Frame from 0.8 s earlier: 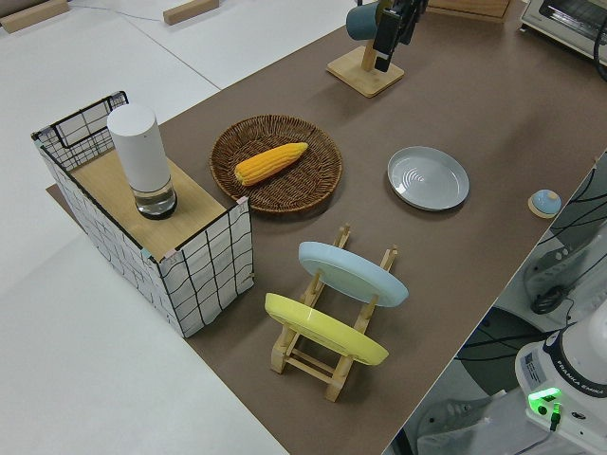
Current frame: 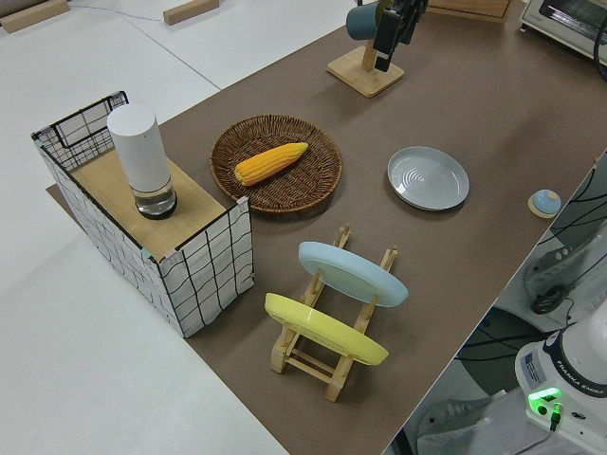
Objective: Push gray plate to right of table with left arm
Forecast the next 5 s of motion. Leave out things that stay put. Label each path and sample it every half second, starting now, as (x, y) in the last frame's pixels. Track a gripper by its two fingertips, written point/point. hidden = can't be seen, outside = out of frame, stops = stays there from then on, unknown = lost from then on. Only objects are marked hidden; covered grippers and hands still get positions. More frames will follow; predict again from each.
gray plate: (429, 178) (429, 178) (429, 178) (429, 178) (429, 178) (429, 178) (429, 178) (429, 178) (429, 178) (433, 173) (439, 167)
black robot gripper: (381, 70)/(404, 43) (383, 79)/(405, 52) (385, 116)/(406, 88) (389, 158)/(408, 129) (399, 189)/(416, 158) (411, 213)/(428, 182) (413, 215)/(430, 185) (415, 215)/(431, 186) (416, 215)/(431, 187) (423, 207)/(438, 181) (432, 198)/(445, 173)

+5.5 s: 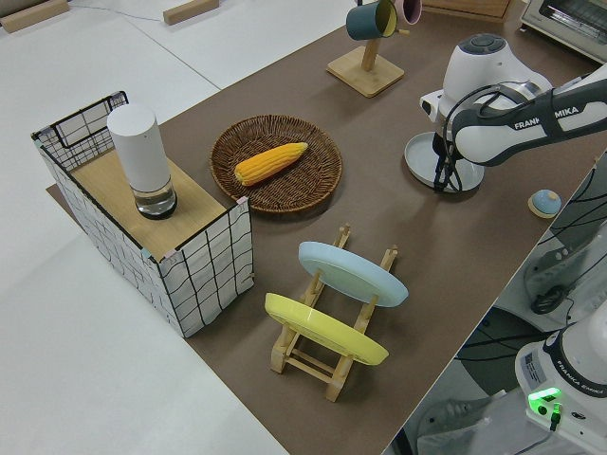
gray plate: (444, 162) (457, 150) (466, 139) (474, 127) (481, 114) (487, 101) (489, 97) stops
black robot gripper: (439, 190)/(452, 165) (452, 178)/(464, 154) (459, 165)/(471, 142) (465, 152)/(477, 130) (472, 139)/(484, 118) (480, 125)/(491, 105) (480, 119)/(490, 98) (475, 118)/(484, 95) (470, 117)/(479, 92) (425, 96)/(440, 70) (380, 75)/(401, 48)

